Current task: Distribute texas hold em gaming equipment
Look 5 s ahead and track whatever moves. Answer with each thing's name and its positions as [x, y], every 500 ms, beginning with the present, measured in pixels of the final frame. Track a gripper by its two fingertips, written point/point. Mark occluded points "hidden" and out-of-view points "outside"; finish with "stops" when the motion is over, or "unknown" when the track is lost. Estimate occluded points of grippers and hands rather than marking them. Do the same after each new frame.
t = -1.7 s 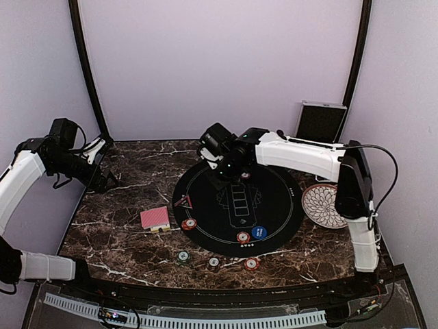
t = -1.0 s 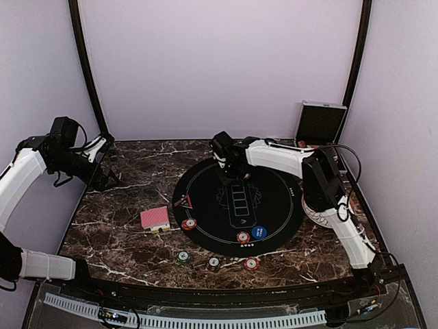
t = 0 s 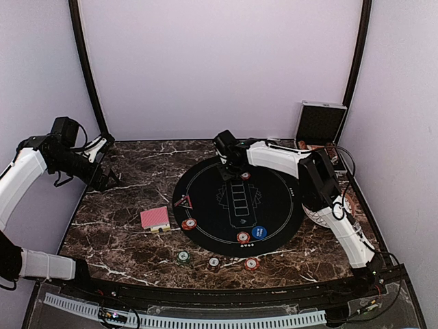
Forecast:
robot's right gripper: [224, 176]/[236, 171] [223, 175]/[236, 169] [204, 177]/[221, 166] [185, 256]/[195, 236] [194, 263]/[202, 244] [207, 269]/[215, 251] [210, 267]/[215, 255] [211, 266]/[215, 256] [202, 240]/[208, 230] [195, 209]/[203, 203] [194, 212]/[203, 206]

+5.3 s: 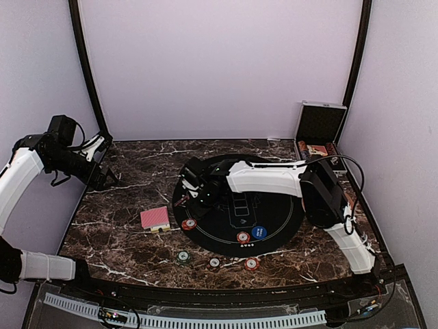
black poker chip stack: [214, 263] [214, 263] hidden hidden hidden hidden hidden hidden hidden [274, 225] [274, 225]
robot's right gripper: [193, 214]/[206, 204] [201, 218]/[216, 203] [208, 269]/[220, 248] [210, 273]/[219, 254] [209, 269]/[216, 255] [210, 267]/[215, 256] [212, 248]/[219, 238] [260, 221]/[269, 215] [270, 224]/[279, 219] [260, 212]/[276, 204] [194, 237]/[210, 219]

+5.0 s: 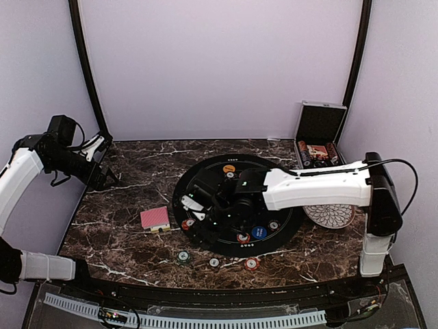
green poker chip stack: [183, 256] hidden hidden hidden hidden hidden hidden hidden hidden hidden [199, 199]
robot's right gripper: [192, 241]/[208, 223] [176, 261]/[187, 240] [179, 265]/[188, 247] [180, 266]/[188, 250] [182, 263]/[186, 253] [181, 261]/[186, 251] [186, 229]/[193, 219] [198, 207]/[205, 200] [200, 201]/[208, 195] [197, 202]/[205, 197] [194, 201]/[206, 194]

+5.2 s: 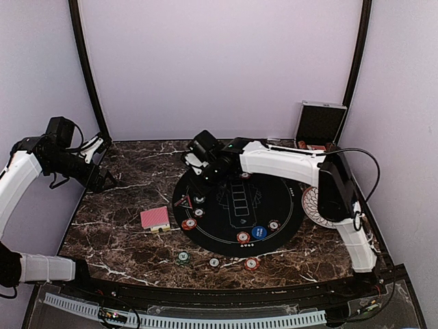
robot's left gripper: [99, 172]/[116, 184] [97, 172]/[115, 185] [97, 174]/[114, 186] [97, 174]/[114, 186] [97, 174]/[114, 186] [97, 174]/[114, 186] [97, 174]/[114, 186] [98, 175]/[115, 187] [101, 179]/[117, 191] [103, 184]/[120, 197] [105, 194]/[121, 205]
robot's right gripper: [191, 194]/[203, 185] [176, 255]/[186, 237] [179, 264]/[188, 247] [179, 263]/[186, 250] [180, 262]/[185, 251] [181, 240]/[187, 230] [229, 176]/[238, 171] [257, 170]/[266, 168] [254, 174]/[263, 172] [251, 175]/[265, 172] [255, 163]/[270, 160]

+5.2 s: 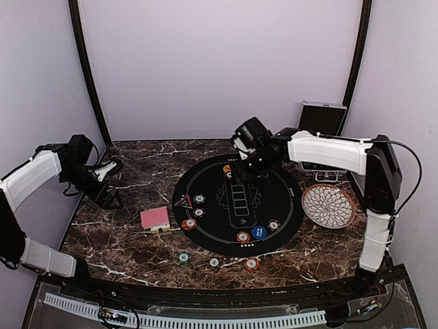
robot's left gripper: [106, 196]/[122, 207] [108, 187]/[123, 200] [111, 185]/[125, 200] [112, 185]/[125, 201] [112, 185]/[125, 201] [112, 185]/[125, 201] [110, 184]/[124, 201] stops
robot's right gripper: [234, 176]/[251, 169] [198, 236]/[214, 219] [197, 251]/[210, 235] [186, 259]/[197, 243] [180, 265]/[188, 248] [181, 266]/[187, 251] [181, 263]/[185, 254] [181, 264]/[188, 248] [180, 262]/[188, 243] [176, 270]/[185, 248] [179, 271]/[186, 254]

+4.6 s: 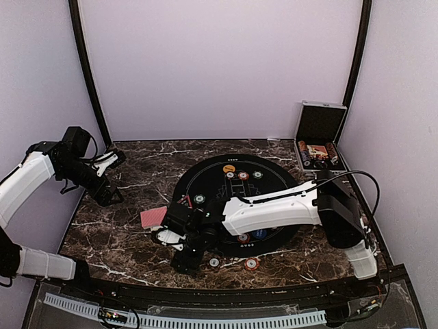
robot's left gripper: [109, 183]/[123, 201] [108, 183]/[122, 200] [108, 183]/[122, 200] [109, 184]/[122, 202] [116, 194]/[127, 213] [126, 201]/[135, 221] [130, 203]/[138, 222] [132, 201]/[140, 221] [133, 202]/[141, 223] [139, 209]/[144, 232] [141, 207]/[144, 232]
robot's right gripper: [178, 272]/[186, 250] [180, 270]/[186, 255] [181, 267]/[185, 255] [182, 258]/[187, 247] [209, 230]/[216, 222] [245, 215]/[254, 209] [271, 209]/[281, 205] [278, 215]/[288, 212] [271, 203]/[290, 198] [245, 195]/[270, 190] [241, 196]/[267, 191]

